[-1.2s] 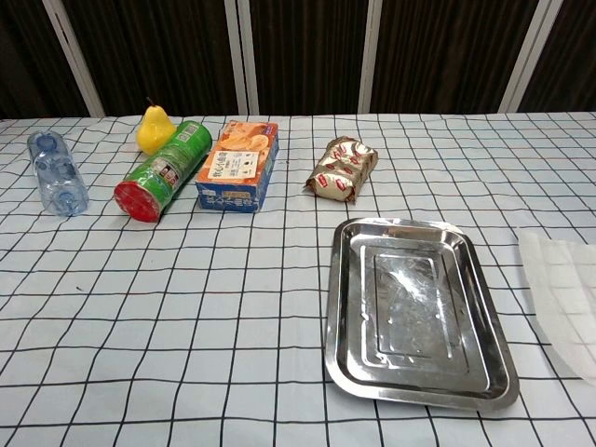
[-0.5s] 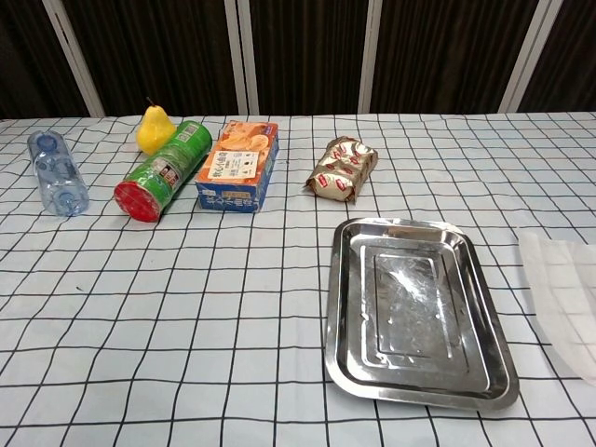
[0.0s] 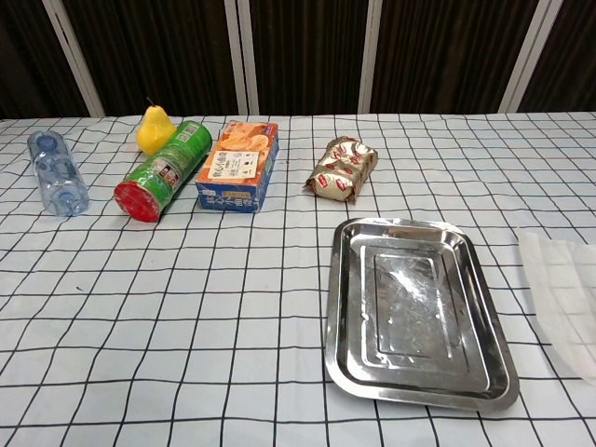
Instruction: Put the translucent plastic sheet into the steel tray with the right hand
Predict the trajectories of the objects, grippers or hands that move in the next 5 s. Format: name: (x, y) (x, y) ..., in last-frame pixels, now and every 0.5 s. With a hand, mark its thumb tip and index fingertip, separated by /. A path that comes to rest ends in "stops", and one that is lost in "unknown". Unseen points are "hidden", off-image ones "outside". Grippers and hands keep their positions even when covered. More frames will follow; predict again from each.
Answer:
translucent white plastic sheet: (594, 307) (594, 307) (590, 304) (576, 295) (544, 262) (499, 266) (459, 296) (436, 307) (433, 305) (434, 307) (433, 310)
right robot hand: outside outside outside (594, 328)/(594, 326) (593, 269)/(594, 268) (557, 273)/(592, 276) (520, 337)/(557, 337) (498, 365)/(530, 362) (494, 365)/(524, 363) (501, 373)/(480, 316) (505, 361)/(434, 259)

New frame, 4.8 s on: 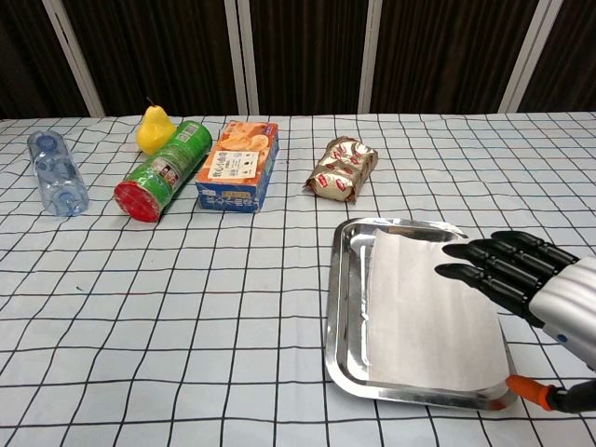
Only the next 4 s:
right robot hand: (507, 380)/(435, 269) (513, 333)/(441, 256) (537, 289)/(460, 263) (485, 320)/(426, 302) (482, 338)/(423, 315) (474, 341)/(415, 316) (459, 318)/(391, 281) outside outside

